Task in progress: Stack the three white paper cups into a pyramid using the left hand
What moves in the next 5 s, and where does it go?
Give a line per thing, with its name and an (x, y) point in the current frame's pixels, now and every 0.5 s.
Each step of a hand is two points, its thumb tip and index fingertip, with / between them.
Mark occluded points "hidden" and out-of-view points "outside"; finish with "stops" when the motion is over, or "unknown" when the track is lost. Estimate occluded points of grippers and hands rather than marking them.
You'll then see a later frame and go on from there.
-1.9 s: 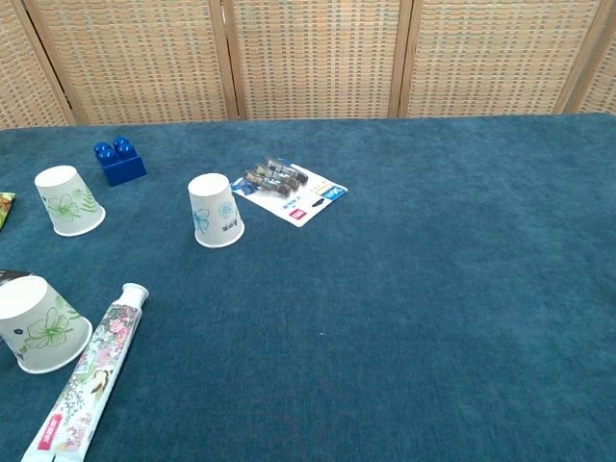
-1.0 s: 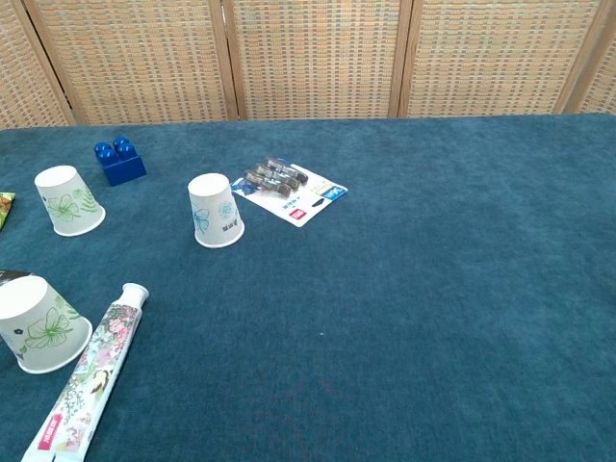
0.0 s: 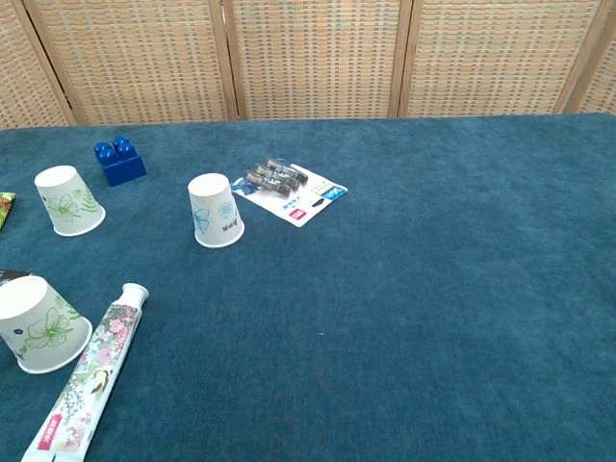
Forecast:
white paper cup with green flower: (41, 325) (41, 325) (41, 325) (42, 325) (43, 313) (50, 241) (64, 190) (90, 179) (95, 195) (101, 197) (108, 206)
black and silver robot hand: outside (0, 281)/(28, 218) (0, 316)/(63, 249) (3, 329)/(52, 273) (4, 322)/(46, 271) (13, 247)/(51, 198) (36, 192)/(65, 148) (68, 179)/(91, 142) (76, 194)/(96, 159) (84, 196)/(102, 162) (93, 201)/(117, 161)

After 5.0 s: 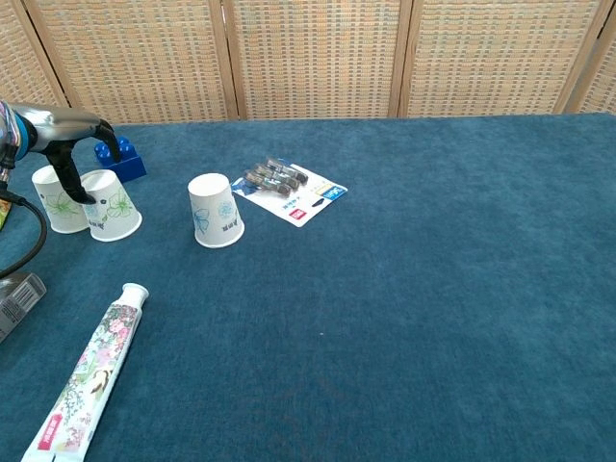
white paper cup with blue flowers: (215, 211) (215, 211) (215, 211) (215, 211) (215, 211) (215, 211) (212, 213) (199, 189) (134, 128) (58, 121) (52, 137)
black and silver robot hand: (93, 201)/(117, 161) (79, 176)/(117, 124) (103, 169)/(144, 111) (167, 182)/(198, 128) (179, 193)/(207, 146) (193, 205)/(217, 163) (197, 211)/(212, 176) (181, 187)/(198, 152) (111, 123)/(130, 86) (32, 115)/(52, 79) (26, 131)/(45, 97)

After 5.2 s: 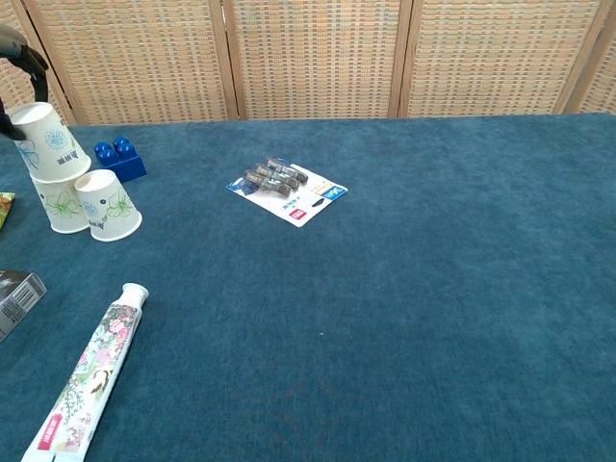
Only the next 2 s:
white paper cup with blue flowers: (50, 143) (63, 151) stops
black and silver robot hand: (23, 138)/(42, 104) (39, 146)/(56, 114) (43, 139)/(65, 104) (28, 104)/(50, 59) (8, 63)/(0, 12)

